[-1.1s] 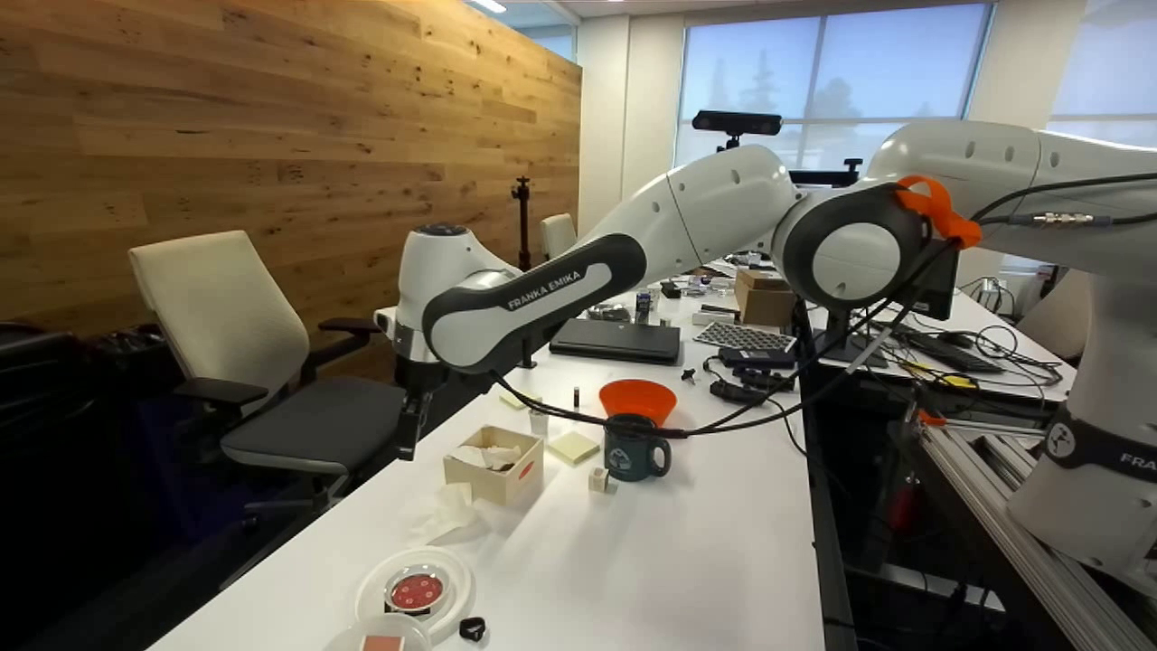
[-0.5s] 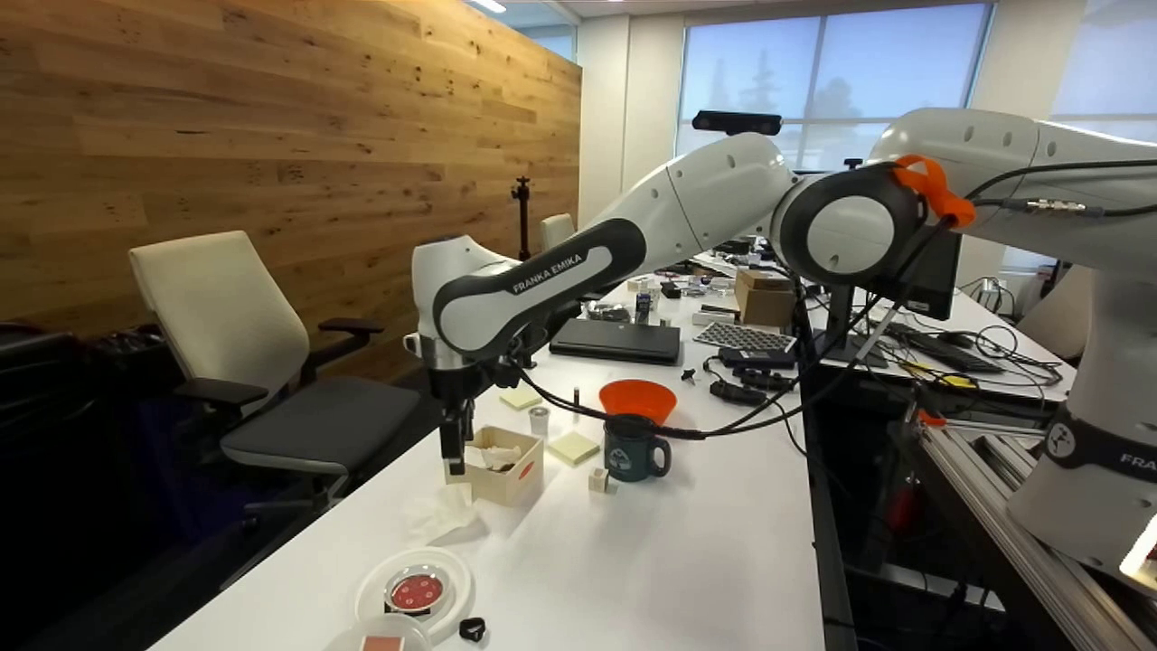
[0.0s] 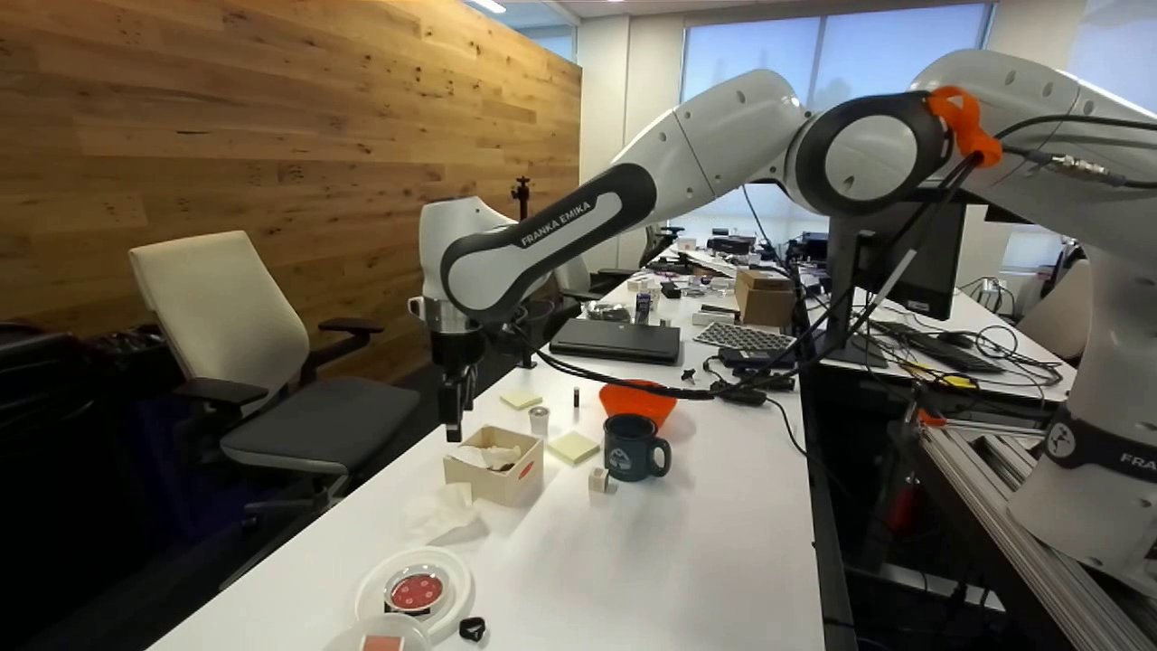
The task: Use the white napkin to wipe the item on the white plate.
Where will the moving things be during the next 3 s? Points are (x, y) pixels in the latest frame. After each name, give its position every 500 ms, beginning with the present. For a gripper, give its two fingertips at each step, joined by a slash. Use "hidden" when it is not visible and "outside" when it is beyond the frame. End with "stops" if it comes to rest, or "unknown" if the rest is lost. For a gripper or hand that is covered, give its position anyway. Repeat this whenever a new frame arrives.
gripper: (467, 409)/(456, 439) (456, 393)/(432, 425) (502, 403)/(481, 439) (561, 431)/(561, 471) (623, 420)/(633, 463) (664, 380)/(668, 420) (670, 376)/(673, 415)

